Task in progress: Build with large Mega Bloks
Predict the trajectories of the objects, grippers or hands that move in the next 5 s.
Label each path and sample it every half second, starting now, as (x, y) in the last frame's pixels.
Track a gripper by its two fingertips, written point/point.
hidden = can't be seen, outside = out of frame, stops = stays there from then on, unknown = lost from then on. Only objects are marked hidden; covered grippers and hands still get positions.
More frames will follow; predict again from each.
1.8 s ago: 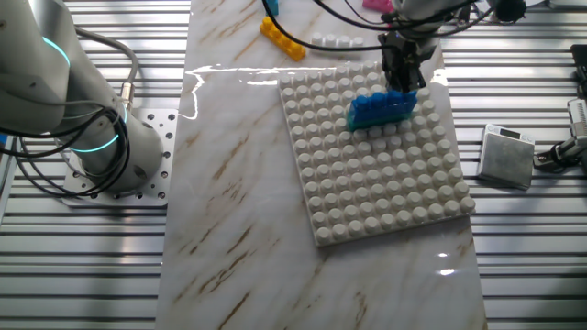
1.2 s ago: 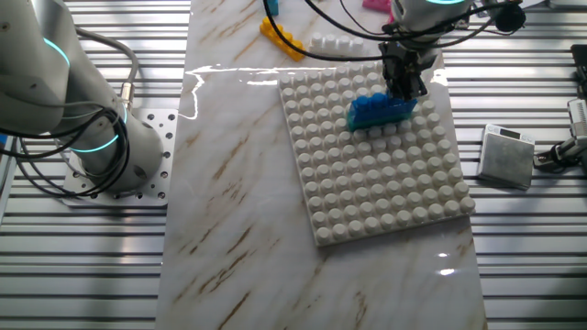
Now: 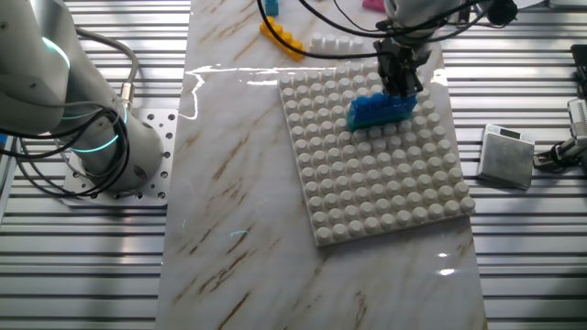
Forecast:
gripper: (387, 93)/(387, 93) (385, 94)/(385, 94) (380, 93)/(380, 93) (375, 95)/(375, 95) (374, 96)/(374, 96) (374, 96)/(374, 96) (380, 88)/(380, 88) (395, 81)/(395, 81) (402, 83)/(402, 83) (406, 89)/(406, 89) (409, 93)/(409, 93)

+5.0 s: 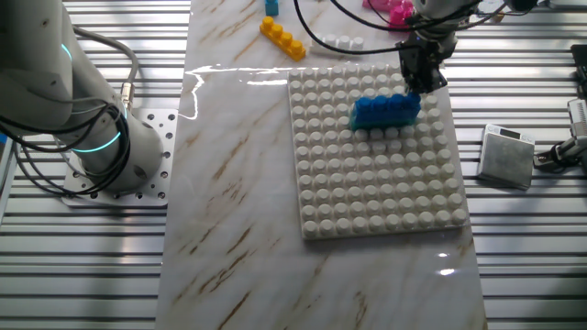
gripper: (409, 93)/(409, 93) (410, 94)/(410, 94) (409, 94)/(409, 94) (402, 94)/(402, 94) (391, 95)/(391, 95) (386, 97)/(386, 97) (376, 96)/(376, 96) (371, 98)/(371, 98) (370, 98)/(370, 98) (371, 92)/(371, 92) (375, 74)/(375, 74)

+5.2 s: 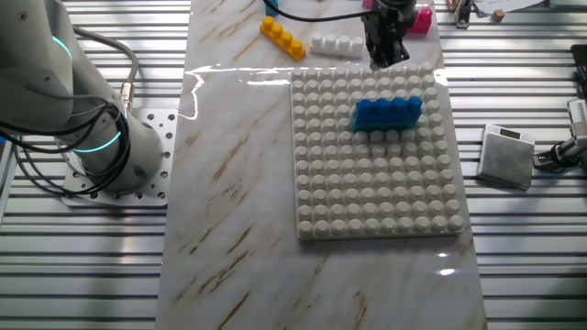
gripper: (376, 69)/(376, 69) (376, 69)/(376, 69) (376, 69)/(376, 69) (368, 49)/(372, 56) (355, 25)/(361, 39) (357, 30)/(360, 38) (354, 28)/(358, 37) (346, 23)/(350, 43) (342, 27)/(345, 46) (342, 36)/(344, 50) (341, 38)/(344, 52)

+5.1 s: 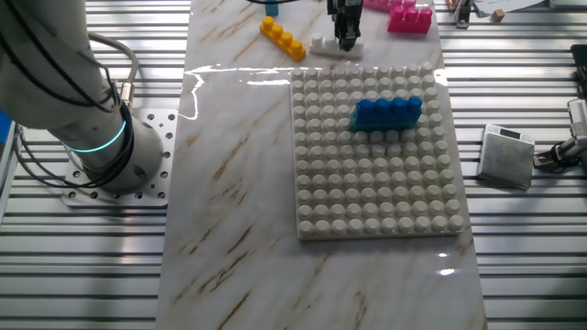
white four-stud block: (337, 46) (337, 43) (342, 30) (356, 23) (359, 23) (359, 22) (359, 23) (359, 23) (360, 23) (364, 30) (376, 47)
gripper: (342, 39)/(344, 52) (342, 39)/(344, 47) (349, 23)/(351, 31) (364, 17)/(368, 26) (364, 18)/(368, 26) (364, 18)/(368, 26) (364, 18)/(367, 27) (365, 18)/(368, 26) (364, 18)/(367, 27) (364, 18)/(367, 27) (376, 33)/(380, 43)

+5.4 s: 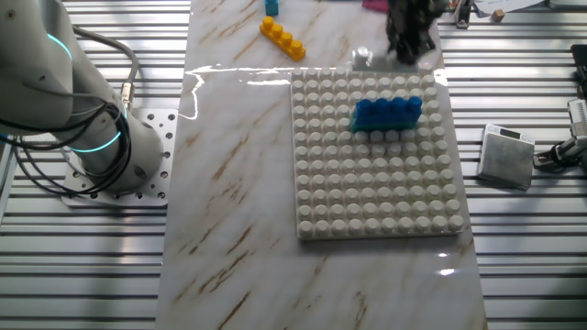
white four-stud block: (385, 60) (390, 83) (390, 90) (391, 94) (391, 98) stops
gripper: (393, 59)/(398, 69) (396, 78)/(401, 88) (397, 83)/(401, 93) (397, 87)/(402, 97) (397, 91)/(402, 101) (396, 95)/(401, 104) stops

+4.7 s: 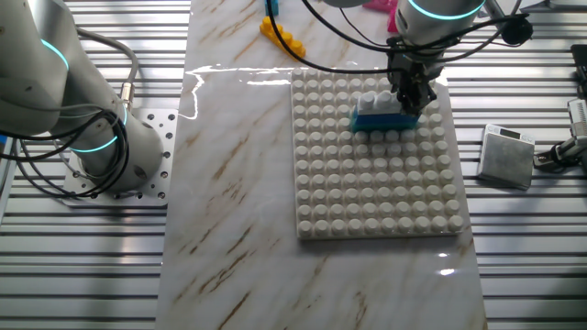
gripper: (397, 96)/(402, 106) (397, 96)/(402, 106) (396, 90)/(405, 106) (401, 64)/(410, 82) (402, 66)/(409, 78) (408, 77)/(408, 78) (397, 87)/(397, 87) (397, 91)/(397, 91) (397, 90)/(397, 90) (402, 92)/(402, 92) (401, 95)/(401, 95)

